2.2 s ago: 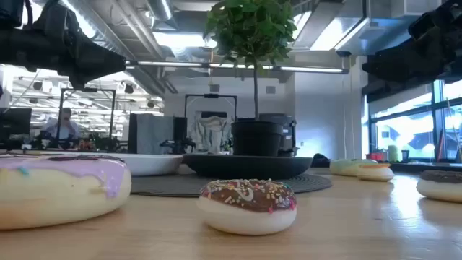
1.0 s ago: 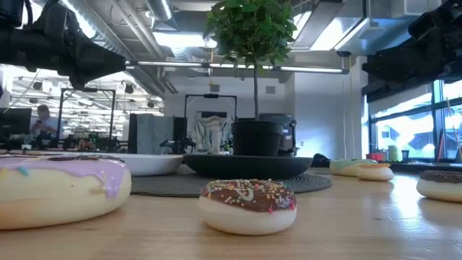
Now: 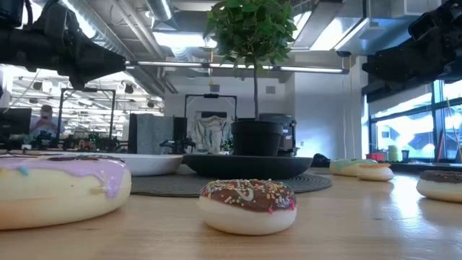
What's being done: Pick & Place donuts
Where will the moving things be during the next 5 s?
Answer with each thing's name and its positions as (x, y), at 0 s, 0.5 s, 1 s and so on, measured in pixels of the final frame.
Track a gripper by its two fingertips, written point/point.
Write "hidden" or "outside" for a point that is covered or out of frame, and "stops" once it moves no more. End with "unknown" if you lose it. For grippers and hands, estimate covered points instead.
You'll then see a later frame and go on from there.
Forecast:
robot's left gripper: (126, 67)/(126, 62) (126, 67)/(126, 62) (126, 67)/(126, 62) (126, 67)/(126, 62) (126, 67)/(126, 62) (126, 67)/(126, 62) (126, 67)/(126, 62) (126, 68)/(126, 62) (126, 67)/(126, 61) (126, 70)/(126, 57) outside
robot's right gripper: (375, 56)/(363, 67) (375, 56)/(363, 67) (375, 56)/(363, 67) (375, 56)/(363, 67) (375, 56)/(363, 67) (372, 56)/(361, 68) (383, 52)/(368, 67) (382, 52)/(367, 67) (376, 55)/(364, 68) (375, 55)/(363, 68) (361, 62)/(356, 72)

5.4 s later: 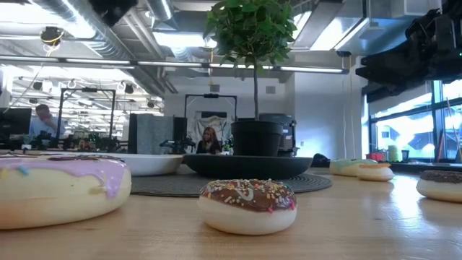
large cream-yellow donut: hidden hidden hidden hidden hidden (104, 96) (114, 137) (117, 153) (114, 154) stops
robot's left gripper: (134, 5)/outside (1, 99)/outside outside outside outside (119, 103)/(119, 103) (121, 141)/(121, 141) (118, 147)/(119, 148) (118, 146)/(119, 148) (110, 141)/(112, 147) (146, 116)/(151, 120)

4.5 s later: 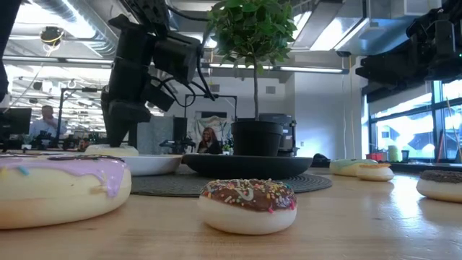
small orange-glazed donut: (375, 172) (375, 172) (375, 172) (376, 172) (376, 171) (378, 172) (330, 131) (264, 121) (246, 152) (248, 156) (248, 158)
robot's left gripper: (110, 141)/(112, 147) (146, 116)/(151, 120) (219, 63)/(222, 54) (217, 39)/(217, 27) (214, 52)/(214, 41) (214, 52)/(213, 42) (214, 53)/(213, 42) (212, 57)/(212, 47) (210, 61)/(210, 52) stops
robot's right gripper: (361, 63)/(356, 71) (362, 61)/(357, 69) (362, 82)/(357, 87) (386, 146)/(372, 146) (385, 170)/(372, 167) (381, 171)/(377, 169) (324, 107)/(323, 107) (261, 120)/(260, 120) (248, 155)/(247, 155) (248, 156)/(248, 155) (251, 158)/(249, 155)

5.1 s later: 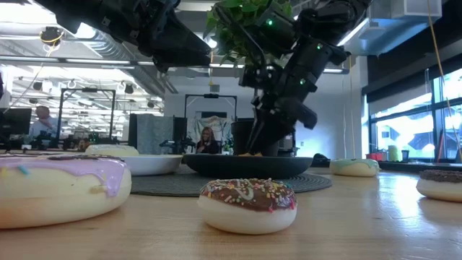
small dark chocolate donut: (445, 186) (445, 186) (445, 186) (444, 185) (403, 156) (332, 131) (269, 135) (267, 150) hidden hidden hidden
robot's right gripper: (251, 153)/(248, 150) (331, 139)/(323, 140) (443, 168)/(419, 168) (439, 178)/(416, 175) (435, 178)/(434, 178) (296, 108)/(296, 108) (266, 135)/(266, 135) (267, 147)/(267, 147) (270, 159)/(269, 159) (270, 159)/(268, 158) (265, 144)/(264, 144)

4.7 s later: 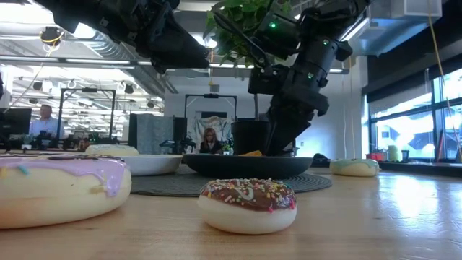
large lilac-frosted donut: (52, 191) (52, 191) (52, 191) (52, 191) (52, 191) (52, 191) (53, 191) (53, 180) (78, 151) (94, 137) (94, 143)
robot's left gripper: (208, 64)/(208, 55) (208, 63)/(207, 53) (203, 49)/(196, 34) (179, 35)/(159, 11) (137, 119)/(108, 107) (119, 166)/(85, 164) (115, 165)/(83, 161) (99, 148)/(96, 148) (114, 93)/(114, 92) (96, 133)/(97, 132) (99, 134)/(100, 134)
robot's right gripper: (268, 158)/(266, 157) (286, 118)/(283, 120) (334, 96)/(331, 98) (332, 93)/(330, 95) stops

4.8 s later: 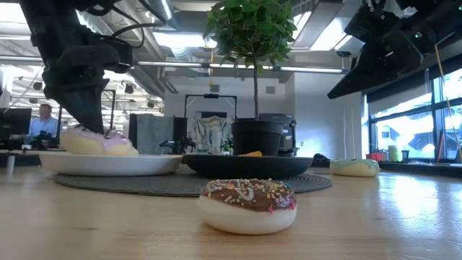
large lilac-frosted donut: (95, 143) (93, 143) (91, 144) (89, 146) (85, 149) (84, 152) stops
robot's left gripper: (100, 134)/(100, 134) (97, 134)/(98, 134) (96, 134)/(97, 134) (91, 135)/(94, 136) (88, 131)/(92, 132) (129, 100)/(137, 100) (155, 116)/(165, 117) (161, 154)/(171, 156) (160, 159)/(169, 161) (178, 144)/(178, 144) (242, 88)/(242, 88)

